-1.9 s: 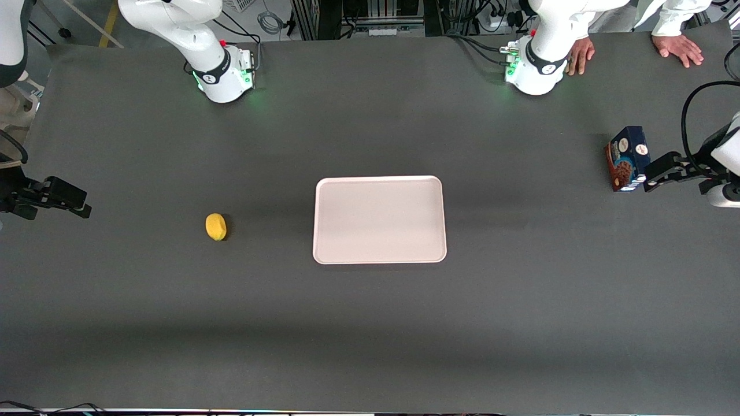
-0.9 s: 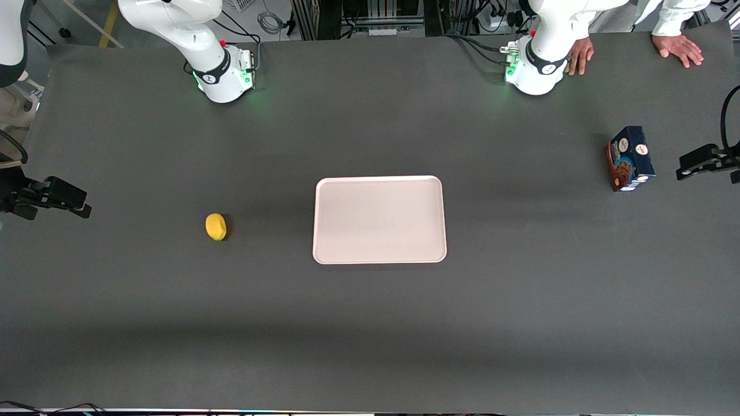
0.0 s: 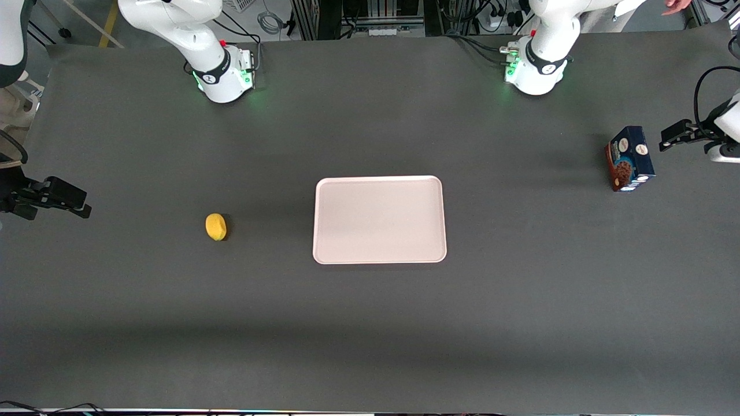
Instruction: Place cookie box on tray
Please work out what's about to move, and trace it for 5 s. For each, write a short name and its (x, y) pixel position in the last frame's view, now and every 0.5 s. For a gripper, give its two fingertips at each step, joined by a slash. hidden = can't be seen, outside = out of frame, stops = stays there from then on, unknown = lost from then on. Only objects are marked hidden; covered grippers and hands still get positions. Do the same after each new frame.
blue cookie box: (629, 158) (629, 158) (629, 158) (629, 158) (629, 158) (629, 158) (629, 158) (629, 159) (636, 159) (617, 172) (555, 177)
right gripper: (660, 148)/(663, 134) (642, 143)/(644, 132) (637, 144)/(639, 132) (631, 144)/(633, 132) (625, 147)/(627, 135) (622, 150)/(624, 138) (622, 152)/(624, 141) (626, 151)/(628, 142) (632, 151)/(634, 142) (613, 162)/(614, 152) (548, 166)/(550, 156)

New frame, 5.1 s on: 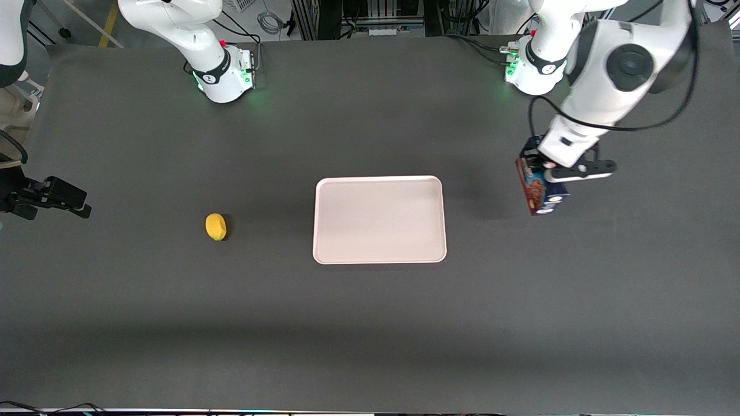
blue cookie box: (541, 178) (474, 183) (435, 203) (425, 217) (421, 219) stops
right gripper: (533, 166)/(535, 156) (464, 171)/(473, 164) (425, 196)/(438, 191) (416, 212)/(431, 209) (412, 215)/(427, 212) (410, 215)/(427, 213) (405, 216)/(427, 214) (408, 217)/(429, 213) (445, 213)/(455, 202) (559, 191)/(558, 177) (634, 178)/(632, 162)

